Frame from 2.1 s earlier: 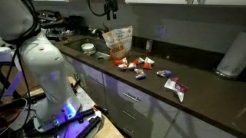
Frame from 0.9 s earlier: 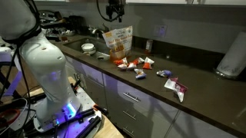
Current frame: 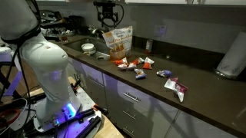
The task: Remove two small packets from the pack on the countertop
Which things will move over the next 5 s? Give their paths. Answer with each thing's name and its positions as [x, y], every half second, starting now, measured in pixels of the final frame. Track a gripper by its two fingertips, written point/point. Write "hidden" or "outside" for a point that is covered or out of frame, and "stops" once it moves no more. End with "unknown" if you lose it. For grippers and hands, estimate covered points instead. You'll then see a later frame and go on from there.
gripper: [114, 28]/[104, 27] [117, 30]/[106, 30] [118, 32]/[108, 32] [118, 32]/[108, 31] [119, 30]/[108, 29] [119, 32]/[109, 31] [119, 33]/[110, 32] [119, 33]/[109, 33] [117, 36]/[108, 36] [118, 35]/[109, 35] [120, 32]/[111, 33]

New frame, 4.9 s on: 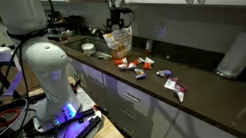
gripper: [120, 32]/[111, 33] [121, 34]/[112, 35] [121, 36]/[113, 37] [121, 36]/[113, 37] [122, 35]/[114, 36] [125, 35]/[118, 38] [125, 37]/[117, 39] [125, 36]/[117, 39] [125, 34]/[118, 36] stops

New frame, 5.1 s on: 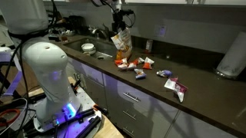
gripper: [124, 35]/[118, 37] [123, 35]/[118, 37] [123, 36]/[118, 38] [121, 40]/[117, 42] [121, 42]/[117, 44] [122, 39]/[118, 41] [123, 38]/[118, 41] [122, 42]/[117, 45] [122, 43]/[117, 46] [123, 42]/[116, 45] [122, 42]/[114, 44]

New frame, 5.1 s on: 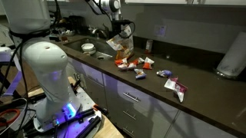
gripper: [122, 42]/[113, 44] [123, 42]/[113, 43] [125, 41]/[114, 41] [124, 40]/[114, 40] [127, 36]/[116, 37] [131, 40]/[121, 41] [131, 43]/[121, 45] [130, 48]/[120, 49] [129, 52]/[120, 53] [128, 56]/[118, 56] [125, 58]/[118, 58]

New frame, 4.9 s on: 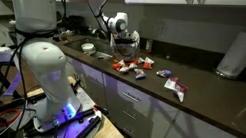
large white and orange snack bag: [125, 46] [122, 46] [121, 46] [121, 45] [122, 45] [121, 45] [121, 45] [124, 44] [127, 41] [129, 40] [127, 41]
gripper: [126, 58]/[119, 58] [120, 56]/[117, 56] [118, 54]/[117, 54] [119, 49]/[117, 49] [120, 44]/[118, 44] [118, 44]/[116, 44] [118, 44]/[116, 44] [122, 41]/[120, 41] [126, 35]/[124, 35] [130, 29]/[128, 30] [123, 31]/[121, 32]

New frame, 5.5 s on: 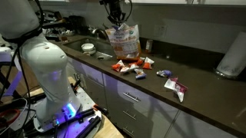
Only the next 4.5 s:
large white and orange snack bag: [125, 42] [125, 42] [126, 42] [125, 43] [119, 52] [118, 58] stops
small blue and white packet: [120, 27] [121, 21] [122, 16] [126, 10] [131, 11] [138, 22] [146, 41] [148, 47] [150, 53] [152, 58]
small pink and white packet: hidden [121, 26] [122, 22] [128, 17] [133, 19] [140, 30] [148, 47] [152, 53] [155, 60] [158, 65]
gripper: [121, 29]/[119, 29] [122, 22]/[120, 22] [123, 17]/[121, 18] [128, 12]/[125, 12] [132, 13]/[130, 14] [140, 23]/[137, 24] [146, 42]/[144, 42] [147, 52]/[145, 52] [152, 56]/[151, 56] [155, 59]/[154, 59]

